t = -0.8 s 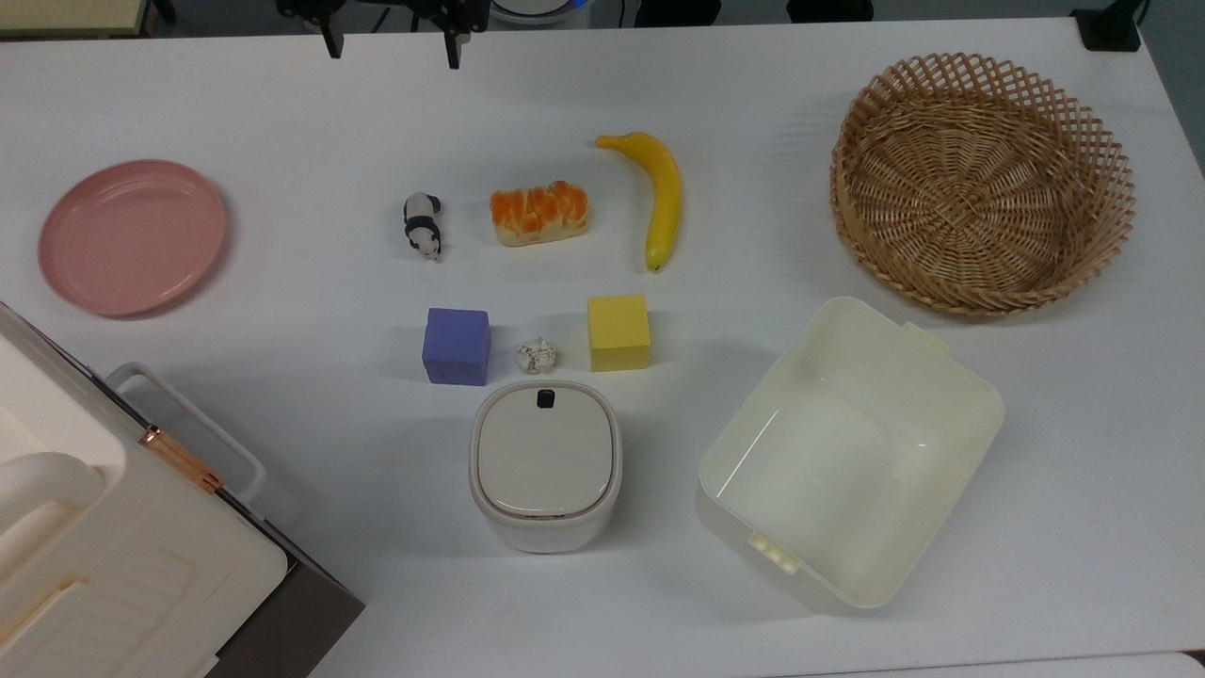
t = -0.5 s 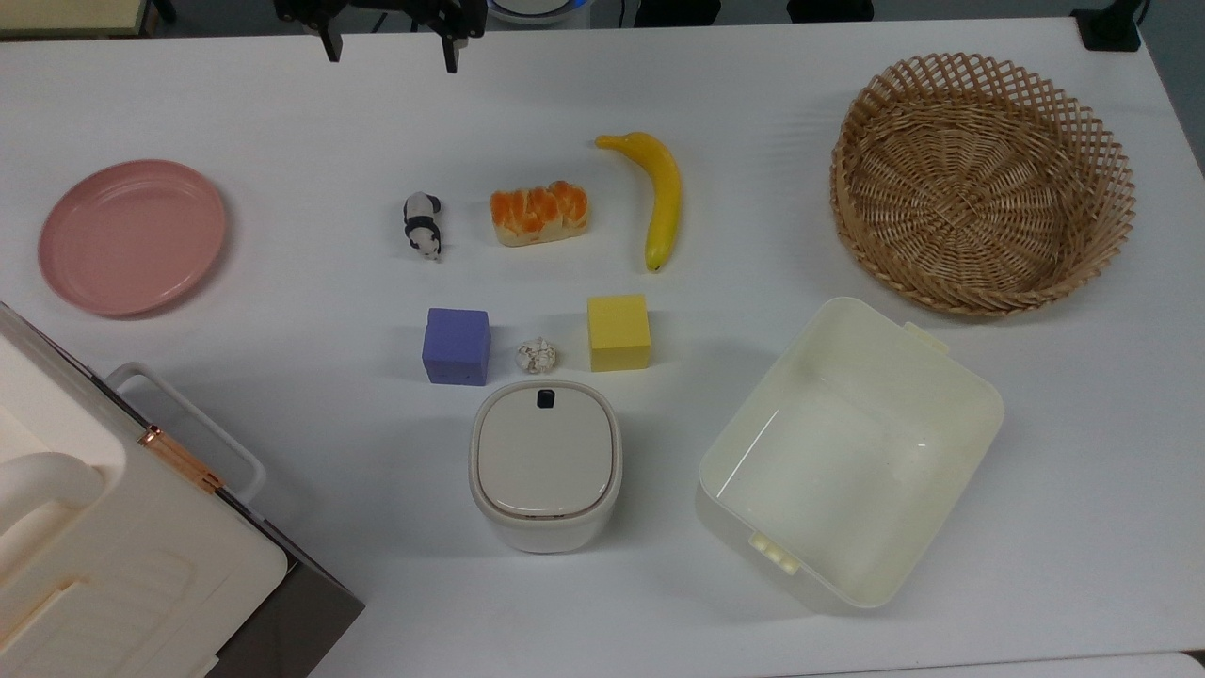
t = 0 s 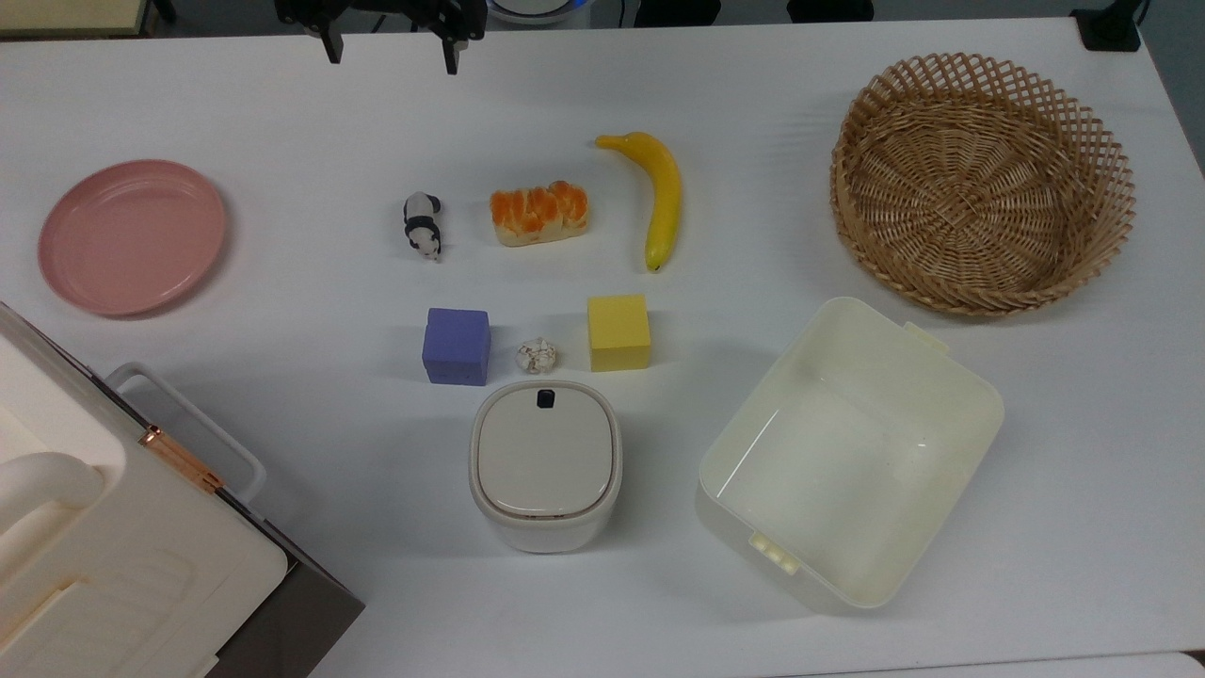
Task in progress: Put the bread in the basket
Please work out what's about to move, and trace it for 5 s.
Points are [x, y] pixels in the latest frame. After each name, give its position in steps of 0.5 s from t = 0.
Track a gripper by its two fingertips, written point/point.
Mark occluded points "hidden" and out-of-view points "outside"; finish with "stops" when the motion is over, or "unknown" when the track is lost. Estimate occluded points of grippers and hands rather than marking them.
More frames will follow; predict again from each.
gripper: [341, 54]/[446, 64] [343, 60]/[448, 68] [351, 73]/[456, 64] [388, 101]/[484, 68] [435, 142]/[517, 96] [480, 200]/[541, 147] [513, 217]/[545, 153] [520, 234]/[542, 171] [523, 241]/[541, 183] [524, 235]/[535, 199] [516, 221]/[531, 185]

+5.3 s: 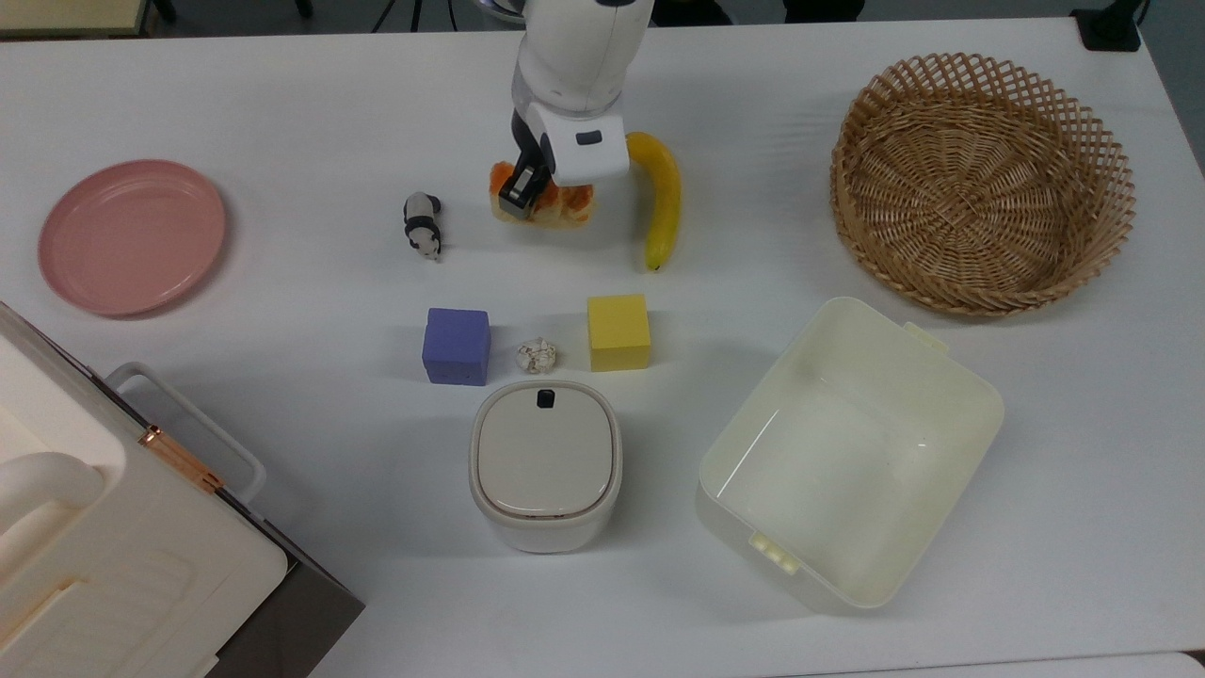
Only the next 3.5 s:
golden bread roll: [540, 196] [621, 196] [795, 149] [934, 97] [975, 134] [988, 138] stops
gripper: [521, 210]/[544, 177] [595, 198]/[630, 176] [767, 149]/[803, 134] [914, 85]/[951, 71] [939, 104]/[1011, 82] [847, 134]/[930, 124] [593, 141]/[689, 143] [417, 57]/[520, 65]

